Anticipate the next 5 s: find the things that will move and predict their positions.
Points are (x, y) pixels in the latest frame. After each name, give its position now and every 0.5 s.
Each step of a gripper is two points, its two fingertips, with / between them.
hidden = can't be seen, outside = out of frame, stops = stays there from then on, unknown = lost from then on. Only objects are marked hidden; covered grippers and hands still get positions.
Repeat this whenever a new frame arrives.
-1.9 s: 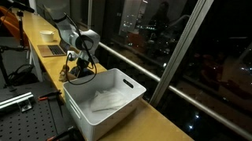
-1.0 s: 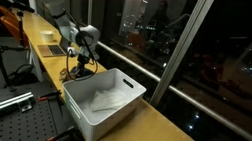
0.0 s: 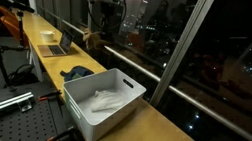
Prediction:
brown plush animal: (95, 40) (98, 71) (100, 101) stops
red plush radish with green leaves: (83, 79) (83, 79) (83, 79) (83, 79) (83, 79) (83, 79) (83, 79) (83, 79) (83, 79) (86, 75) (89, 71)
gripper: (102, 39)/(102, 38) (120, 48)/(119, 48) (117, 62)/(117, 58) (105, 56)/(104, 49) (88, 60)/(86, 54) (83, 78)/(83, 71) (82, 78)/(81, 71) (83, 76)/(82, 70) (81, 82)/(80, 75) (78, 86)/(77, 82) (79, 83)/(79, 82)

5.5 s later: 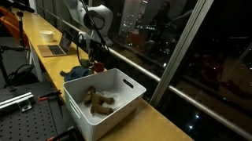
red plush radish with green leaves: (93, 66) (96, 85) (97, 100) stops
gripper: (90, 66)/(89, 65) (103, 54)/(103, 53) (105, 59)/(105, 53) (94, 53)/(94, 46) (83, 54)/(82, 50) (84, 63)/(82, 60) (88, 74)/(85, 70) (87, 75)/(84, 72) (86, 74)/(83, 71) (89, 71)/(88, 70) (91, 68)/(91, 68)

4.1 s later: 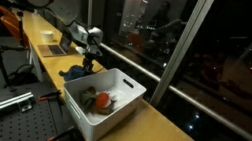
gripper: (87, 74)/(84, 71) (89, 70)/(89, 70) (91, 69)/(91, 68) (88, 72)/(85, 68) (86, 75)/(81, 70) (87, 73)/(84, 70) (89, 71)/(88, 70) (90, 70)/(89, 70) (88, 74)/(85, 71) (84, 77)/(81, 74) (83, 77)/(82, 76)

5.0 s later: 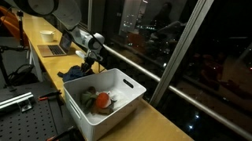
dark blue cloth: (76, 75) (86, 68) (96, 61) (106, 53) (112, 63) (106, 77) (102, 85) (102, 92) (102, 96) stops
gripper: (83, 77)/(82, 76) (85, 78)/(85, 77) (96, 61)/(95, 60) (110, 44)/(109, 43) (117, 51)/(116, 50) (106, 69)/(106, 67) (102, 72)/(102, 70) (101, 75)/(101, 68) (101, 77)/(100, 66) (99, 79)/(98, 68) (98, 79)/(98, 68)

